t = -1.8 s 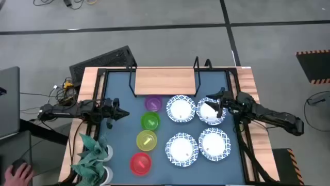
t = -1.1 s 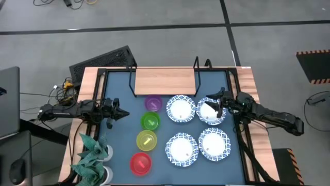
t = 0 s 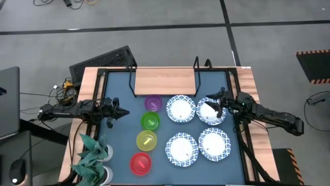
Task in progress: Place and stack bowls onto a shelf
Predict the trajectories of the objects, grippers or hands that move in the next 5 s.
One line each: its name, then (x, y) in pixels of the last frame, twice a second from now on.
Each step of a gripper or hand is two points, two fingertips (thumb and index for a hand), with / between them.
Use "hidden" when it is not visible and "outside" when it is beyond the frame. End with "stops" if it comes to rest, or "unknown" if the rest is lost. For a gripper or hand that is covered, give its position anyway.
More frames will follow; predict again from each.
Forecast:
robot's left gripper: (130, 113)/(130, 113) (130, 111)/(130, 111) (129, 107)/(129, 107) (116, 89)/(116, 89) (140, 93)/(140, 96) (147, 97)/(149, 99) (147, 102)/(149, 103) stops

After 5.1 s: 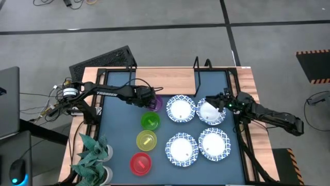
purple bowl: (154, 103) (155, 105) (157, 106) (157, 107) (158, 100) (159, 88) (154, 77) (150, 76) (147, 78) (144, 80) (144, 80)
robot's left gripper: (145, 103)/(148, 103) (146, 105)/(149, 106) (149, 105)/(149, 105) (150, 106)/(150, 106) (151, 100)/(151, 100) (152, 83)/(152, 83) (151, 66)/(151, 66) (150, 65)/(150, 65) (150, 67)/(150, 67) (146, 73)/(146, 73) (148, 73)/(148, 73)

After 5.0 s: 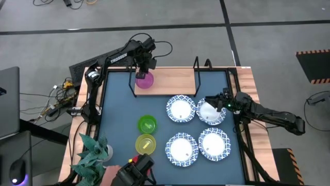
human hand: (117, 174)/(122, 167) (117, 174)/(123, 167) (117, 181)/(123, 174) outside outside outside outside outside outside outside outside
robot's left gripper: (148, 73)/(148, 73) (149, 72)/(149, 74) (154, 64)/(154, 67) (157, 65)/(158, 68) (155, 78)/(158, 81) (154, 92)/(157, 95) (155, 99)/(157, 103) (152, 103)/(154, 107) (155, 108)/(157, 112) (154, 109)/(156, 113) (147, 111)/(150, 113)

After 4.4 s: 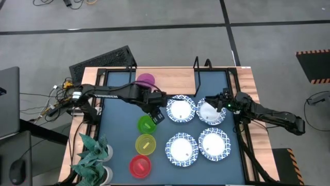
robot's left gripper: (155, 109)/(157, 113) (149, 110)/(152, 113) (149, 115)/(152, 118) (147, 115)/(149, 117) (147, 119)/(149, 122) (148, 123)/(151, 126) (150, 122)/(152, 125) (150, 122)/(153, 128) (143, 121)/(146, 128) (139, 118)/(143, 124) (138, 119)/(142, 124)

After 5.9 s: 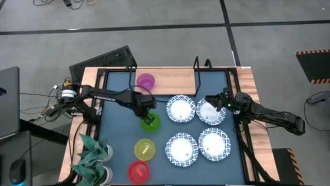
green bowl: (151, 122) (152, 103) (153, 86) (148, 79) (145, 76) (144, 76) (144, 76) (143, 78) (142, 80) (142, 81) (141, 82)
human hand: outside outside outside outside outside (106, 180)/(111, 172) (107, 177)/(113, 170) (109, 176)/(115, 168) (111, 177)/(116, 170) (112, 179)/(118, 172) (113, 181)/(119, 174)
robot's left gripper: (145, 116)/(145, 116) (153, 101)/(153, 101) (147, 76)/(147, 76) (144, 70)/(144, 70) (146, 65)/(146, 65) (146, 69)/(146, 69) (146, 68)/(146, 68) (144, 71)/(144, 71) (144, 71)/(144, 71) (142, 76)/(142, 77) (145, 71)/(145, 75)

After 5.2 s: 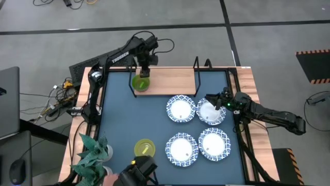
green bowl: (141, 83) (141, 83) (142, 80) (144, 76) (146, 78) stops
human hand: (114, 181)/(120, 175) (118, 184)/(124, 178) (123, 184)/(131, 175) (128, 183)/(138, 172) (131, 184)/(140, 174) (134, 185)/(139, 177) outside outside outside outside outside
robot's left gripper: (148, 69)/(148, 74) (148, 71)/(147, 76) (146, 75)/(145, 79) (151, 74)/(150, 78) (154, 75)/(154, 79) (154, 75)/(154, 80) (148, 84)/(149, 90) (150, 105)/(151, 111) (152, 111)/(154, 117) (151, 117)/(153, 124) (149, 122)/(152, 129)

